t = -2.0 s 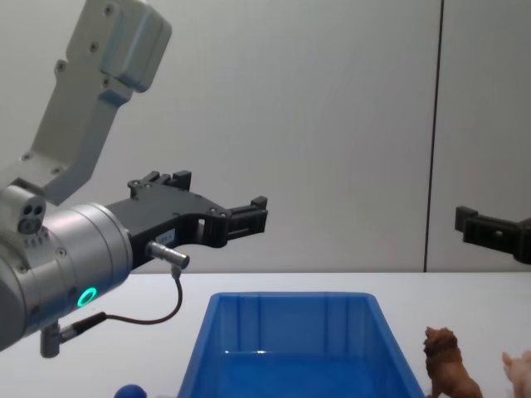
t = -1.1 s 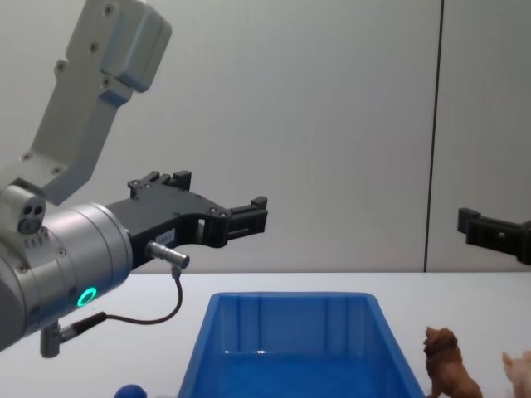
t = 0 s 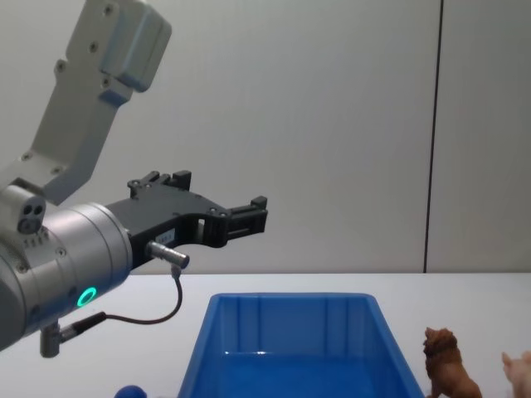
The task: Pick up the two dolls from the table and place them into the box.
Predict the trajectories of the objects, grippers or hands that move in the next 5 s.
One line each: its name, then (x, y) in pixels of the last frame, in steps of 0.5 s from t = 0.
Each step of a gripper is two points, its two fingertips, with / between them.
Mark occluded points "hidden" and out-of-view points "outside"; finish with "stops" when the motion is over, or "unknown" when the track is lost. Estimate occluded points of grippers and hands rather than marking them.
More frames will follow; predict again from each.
pink toy pig: (522, 376) (522, 376) (521, 376) (518, 363) (496, 322) (408, 347) (319, 371) (266, 386) stops
robot's right gripper: outside outside outside outside (516, 331)/outside (431, 267)/(452, 260) (340, 292)/(372, 281) (341, 300)/(396, 281) (425, 304)/(484, 284) (472, 356)/outside outside/(516, 385)

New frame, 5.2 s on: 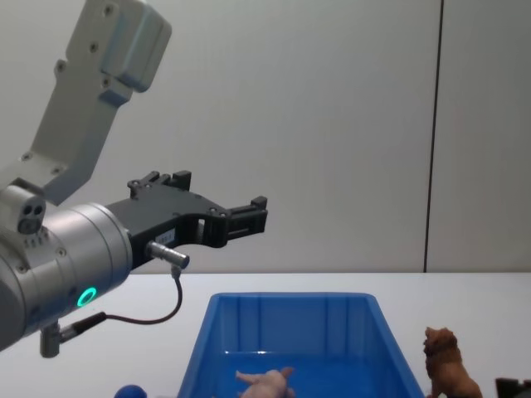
pink toy pig: (266, 386) (266, 386) (266, 386) (266, 386) (265, 386) (257, 387) (250, 387) (246, 387) stops
brown toy lion: (450, 368) (443, 366) (412, 342) (380, 318) (350, 303) (324, 323) (298, 343) (283, 356) stops
robot's left gripper: (188, 182)/(259, 207) (188, 182)/(259, 207) (188, 182)/(259, 207) (188, 182)/(259, 207) (188, 182)/(258, 207) (188, 182)/(259, 207) (188, 182)/(259, 207) (155, 191)/(226, 218) (96, 237)/(167, 268) (92, 299)/(160, 328) (89, 346)/(156, 374)
robot's right gripper: outside/(500, 392) (451, 392)/(470, 387) (443, 340)/(460, 336) (401, 242)/(418, 238) (345, 257)/(372, 251) (336, 278)/(388, 262) (396, 282)/(452, 261) (421, 284)/(478, 261) (429, 284)/(486, 261) stops

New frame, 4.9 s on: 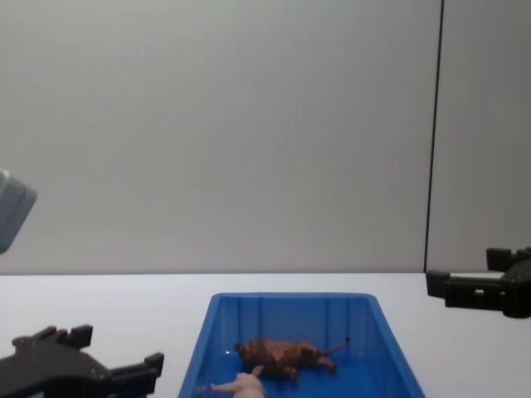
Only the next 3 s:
round blue toy: (130, 396) (130, 396) (129, 396) (119, 382) (137, 321) (230, 325) (334, 376)
robot's left gripper: (90, 338)/(156, 366) (100, 370)/(164, 396) (123, 394)/outside (124, 382)/(143, 391) (130, 300)/(143, 306) (222, 233)/(232, 238) (280, 197)/(322, 214)

